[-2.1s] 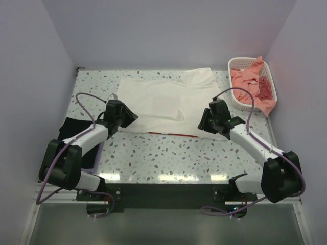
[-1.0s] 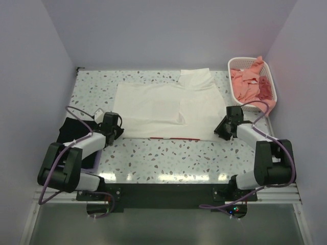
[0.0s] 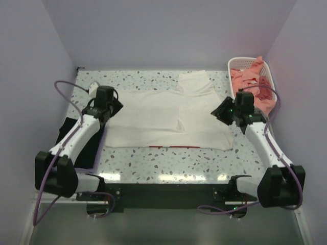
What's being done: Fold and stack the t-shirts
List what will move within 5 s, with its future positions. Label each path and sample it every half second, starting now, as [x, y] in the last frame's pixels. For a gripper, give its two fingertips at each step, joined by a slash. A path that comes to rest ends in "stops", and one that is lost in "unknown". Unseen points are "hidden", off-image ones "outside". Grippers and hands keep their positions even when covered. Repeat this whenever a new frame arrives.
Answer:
robot's left gripper: [115, 109]/[120, 105] [113, 85]/[120, 82] [115, 87]/[121, 84] [116, 89]/[121, 87] [118, 89]/[118, 89] [118, 90]/[118, 90] [119, 89]/[119, 89] [119, 87]/[119, 87] [117, 83]/[117, 83] [115, 84]/[115, 84] [112, 93]/[112, 93]
robot's right gripper: [212, 113]/[217, 117] [201, 68]/[207, 70] [204, 65]/[210, 67] [205, 67]/[212, 69] [205, 76]/[211, 78] [203, 74]/[209, 77] [201, 75]/[203, 76] [202, 76]/[202, 76] [206, 65]/[206, 65] [212, 74]/[212, 74] [215, 91]/[215, 91]

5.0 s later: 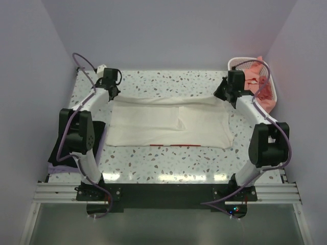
white t-shirt: [170, 122] [170, 126] [170, 126] [170, 126] [170, 127] [170, 127] [170, 128] [170, 128] [169, 121] [168, 114] [168, 113]
robot's left gripper: [111, 93]/[111, 93] [113, 112]/[113, 112] [109, 109]/[109, 109] [108, 114]/[108, 114] [109, 116]/[109, 116] [108, 119]/[108, 119] [106, 123]/[111, 118] [126, 111]/[129, 109] [128, 106]/[130, 105] [127, 97]/[130, 95] [128, 91]/[132, 87]
robot's right gripper: [216, 93]/[216, 93] [219, 106]/[219, 106] [218, 113]/[218, 113] [219, 119]/[219, 119] [219, 118]/[219, 118] [219, 124]/[219, 124] [216, 124]/[222, 128] [205, 107]/[211, 110] [208, 105]/[213, 108] [204, 94]/[210, 97] [203, 92]/[209, 94]

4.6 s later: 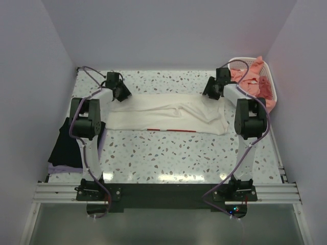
robot's left gripper: [127, 97]/[131, 94] [127, 88]/[131, 84] [126, 93]/[130, 89] [126, 96]/[130, 92] [127, 98]/[131, 95] [127, 98]/[131, 95] [128, 99]/[132, 95] [130, 101]/[134, 97] [160, 119]/[165, 117] [172, 132]/[178, 131] [176, 130]/[182, 130]
robot's right gripper: [204, 93]/[209, 96] [202, 95]/[208, 98] [198, 98]/[205, 100] [199, 102]/[200, 103] [197, 103]/[197, 103] [191, 113]/[191, 113] [188, 119]/[188, 119] [184, 121]/[188, 121] [209, 124]/[213, 126] [210, 137]/[215, 140] [208, 138]/[213, 141]

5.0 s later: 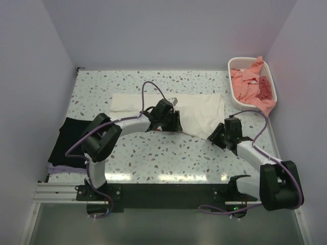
robot's left gripper: [176, 130]/[182, 130] [179, 129]/[182, 129] [180, 129]/[181, 128] [180, 127]/[180, 127] [179, 128]/[179, 128] [182, 115]/[183, 114] [178, 110]/[181, 109] [171, 110]/[177, 108] [160, 118]/[160, 117] [155, 122]/[156, 122] [166, 130]/[167, 130]
robot's right gripper: [208, 138]/[213, 141] [209, 138]/[211, 139] [209, 136]/[209, 136] [210, 137]/[210, 137] [208, 142]/[208, 142] [208, 119]/[208, 119] [210, 106]/[210, 106] [213, 106]/[217, 110] [187, 108]/[193, 110] [186, 110]/[192, 112] [182, 101]/[188, 101]

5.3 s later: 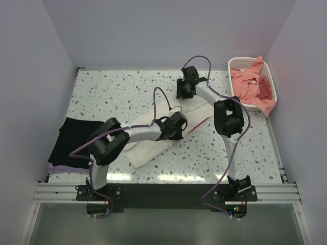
white t-shirt: [169, 122] [170, 124] [171, 125] [173, 123] [178, 122] [183, 122] stops
robot's left gripper: [180, 137]/[181, 137] [174, 131]/[176, 131] [149, 133]/[152, 133] [149, 137]/[152, 137] [172, 142]/[175, 141] [175, 140]/[179, 139] [164, 148]/[166, 147] [161, 152]/[162, 151] stops
robot's right gripper: [177, 97]/[183, 98] [173, 97]/[183, 97] [202, 97]/[208, 99] [203, 98]/[204, 98] [189, 84]/[192, 85] [186, 84]/[195, 86] [179, 96]/[187, 96] [176, 106]/[183, 106] [179, 106]/[182, 106] [183, 107]/[184, 107] [183, 107]/[185, 107]

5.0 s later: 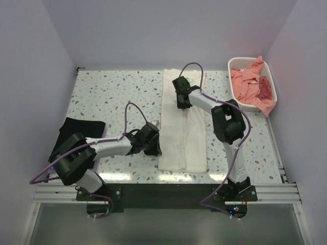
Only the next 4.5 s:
robot's left gripper: [161, 153]/[161, 153] [161, 153]/[161, 153] [161, 154]/[161, 153] [161, 154]/[161, 153] [157, 152]/[157, 152] [162, 143]/[163, 143] [158, 149]/[162, 149] [153, 156]/[159, 156] [154, 158]/[159, 158] [156, 158]/[160, 158]
robot's right gripper: [182, 107]/[184, 107] [181, 105]/[184, 105] [179, 97]/[182, 97] [180, 102]/[181, 102] [175, 97]/[177, 96] [174, 96]/[182, 96] [196, 131]/[202, 132] [198, 153]/[204, 153] [199, 156]/[205, 157] [199, 161]/[203, 162]

